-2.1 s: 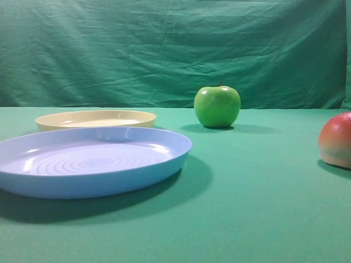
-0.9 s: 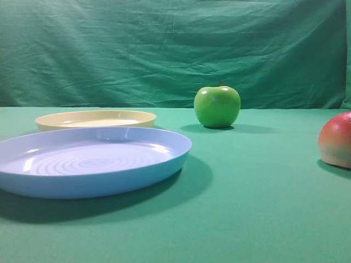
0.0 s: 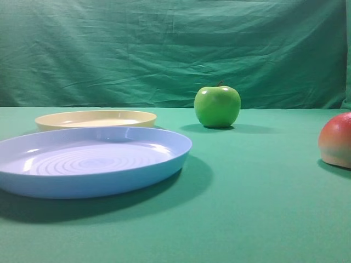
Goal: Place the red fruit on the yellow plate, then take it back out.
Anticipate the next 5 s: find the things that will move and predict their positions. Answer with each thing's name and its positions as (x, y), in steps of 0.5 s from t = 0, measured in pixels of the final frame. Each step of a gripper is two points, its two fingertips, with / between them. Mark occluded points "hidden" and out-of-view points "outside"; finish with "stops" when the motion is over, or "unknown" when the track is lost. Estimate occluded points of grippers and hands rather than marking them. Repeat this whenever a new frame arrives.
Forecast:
red peach-like fruit: (347, 140) (347, 140) (347, 140) (347, 140) (347, 140) (346, 135) (278, 54) (166, 20) (109, 78) (106, 105) (105, 112)
black robot gripper: outside outside outside (342, 88)/(350, 79) (334, 124)/(350, 115) (337, 142)/(350, 133) (302, 84)/(332, 78) outside (98, 80)/(124, 73) (89, 103)/(132, 94) outside

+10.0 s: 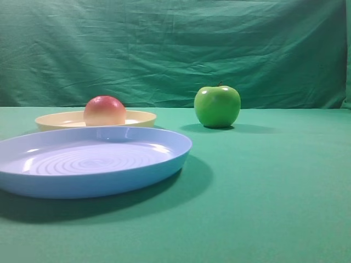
red peach-like fruit: (105, 112) (105, 112) (105, 112) (105, 112) (105, 112) (106, 112) (108, 95) (109, 61) hidden hidden (348, 51)
black robot gripper: outside outside outside (131, 45)/(137, 47) (95, 78)/(127, 83) (83, 101)/(124, 98) (94, 104)/(123, 97) (99, 70)/(121, 63) outside outside outside

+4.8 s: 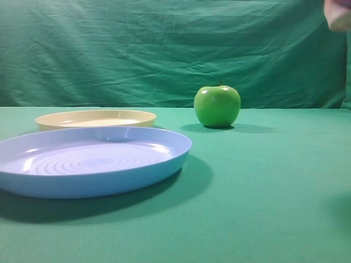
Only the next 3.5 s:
red peach-like fruit: (347, 8) (349, 116) (350, 146) stops
black robot gripper: outside (350, 129)/(350, 121) (339, 148)/(350, 138) outside outside outside outside outside

